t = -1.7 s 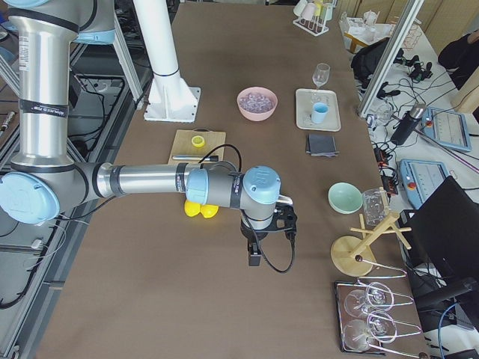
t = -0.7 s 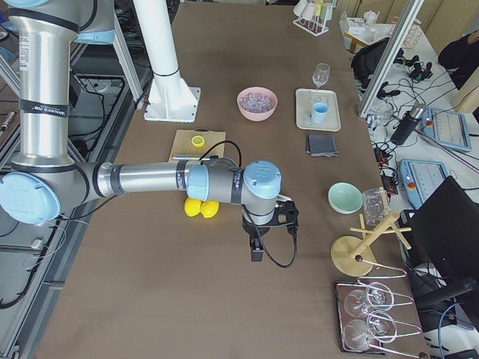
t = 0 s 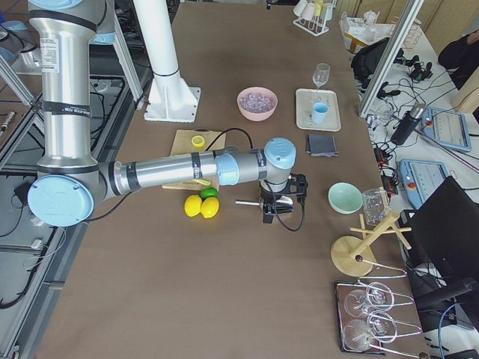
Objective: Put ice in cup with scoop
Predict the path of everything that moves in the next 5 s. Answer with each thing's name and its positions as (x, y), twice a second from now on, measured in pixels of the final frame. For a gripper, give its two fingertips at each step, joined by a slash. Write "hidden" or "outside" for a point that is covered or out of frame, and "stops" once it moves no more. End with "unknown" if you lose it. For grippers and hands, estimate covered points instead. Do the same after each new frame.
metal scoop: (271, 203) (271, 203) (271, 203) (271, 203) (273, 197) (282, 180) (290, 162) (290, 145) (277, 127) (264, 109) (258, 99)
robot's left gripper: (268, 4)/(268, 11) (272, 12)/(271, 18) (276, 24)/(271, 30) (275, 39)/(267, 44) (268, 52)/(257, 55) (265, 67)/(251, 69) (269, 78)/(255, 80) (270, 84)/(255, 84) (266, 89)/(250, 90) (263, 91)/(248, 91) (261, 95)/(245, 95)
robot's right gripper: (266, 196)/(266, 219) (260, 185)/(257, 205) (248, 190)/(246, 208) (245, 195)/(244, 211) (240, 205)/(239, 209) (243, 192)/(244, 197) (257, 178)/(259, 182) (270, 160)/(274, 163) (270, 143)/(275, 144) (262, 123)/(268, 124) (256, 114)/(261, 115)

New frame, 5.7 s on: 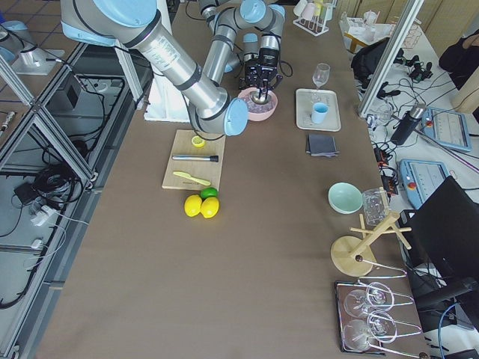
metal scoop: (259, 96) (256, 99) (257, 101) (257, 103) (258, 104) (260, 105) (261, 105) stops
robot's left gripper: (261, 98)/(246, 98) (261, 99)/(246, 99) (262, 99)/(246, 100) (262, 99)/(246, 100) (261, 99)/(246, 100) (261, 99)/(246, 100) (261, 99)/(246, 100) (262, 101)/(246, 102) (263, 103)/(248, 104) (264, 103)/(249, 104) (274, 98)/(259, 100)
robot's right gripper: (260, 100)/(265, 101) (254, 102)/(259, 102) (253, 105)/(258, 105) (254, 108)/(259, 108) (256, 112)/(260, 113) (257, 121)/(262, 121) (258, 125)/(262, 125) (257, 126)/(261, 126) (258, 129)/(263, 129) stops

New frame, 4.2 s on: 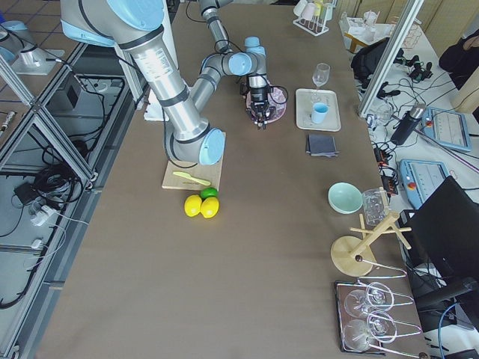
metal scoop: (263, 106) (264, 106) (265, 106) (264, 105) (264, 104) (263, 102) (264, 104) (267, 103) (273, 102) (281, 102) (290, 102)
robot's left gripper: (263, 103)/(248, 104) (269, 101)/(254, 103) (276, 98)/(261, 100) (276, 98)/(261, 100) (276, 98)/(261, 100) (276, 98)/(261, 100) (276, 98)/(261, 100) (276, 98)/(261, 100) (276, 98)/(261, 100) (274, 96)/(259, 98) (270, 90)/(254, 91)
robot's right gripper: (259, 130)/(264, 130) (261, 130)/(265, 130) (260, 132)/(265, 132) (259, 131)/(263, 131) (258, 129)/(262, 129) (257, 128)/(261, 128) (256, 131)/(261, 131) (258, 131)/(262, 131) (263, 130)/(267, 131) (263, 122)/(267, 123) (266, 118)/(270, 120)

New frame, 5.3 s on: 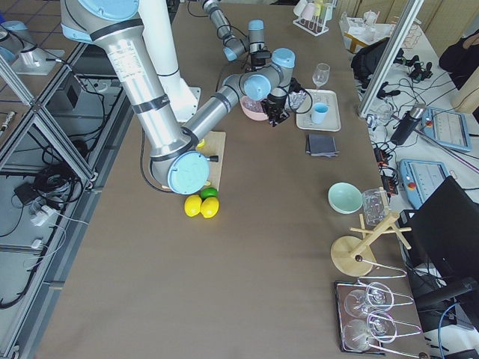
metal scoop: (294, 102) (304, 105) (312, 104) (317, 102) (317, 101) (316, 101) (315, 101) (314, 102) stops
robot's left gripper: (269, 88)/(253, 90) (264, 75)/(249, 77) (264, 60)/(250, 63) (270, 43)/(259, 49) (273, 25)/(266, 33) (270, 7)/(267, 15) outside/(267, 1) outside stops
robot's right gripper: (270, 123)/(274, 125) (274, 127)/(277, 130) (282, 118)/(285, 121) (290, 116)/(293, 119) (289, 112)/(292, 115) stops

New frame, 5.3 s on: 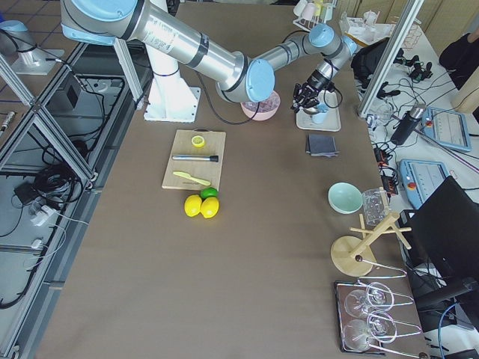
metal scoop: (312, 105) (318, 101) (317, 105) (307, 123) (298, 153) (289, 183) (282, 207) stops
robot's right gripper: (291, 110)/(294, 113) (294, 107)/(297, 110) (298, 104)/(300, 107) (271, 128)/(273, 132) (257, 164)/(258, 168) (249, 196)/(249, 201) (249, 210)/(249, 214) (250, 209)/(250, 214) (253, 200)/(252, 213) (265, 183)/(263, 203) (273, 188)/(274, 212)

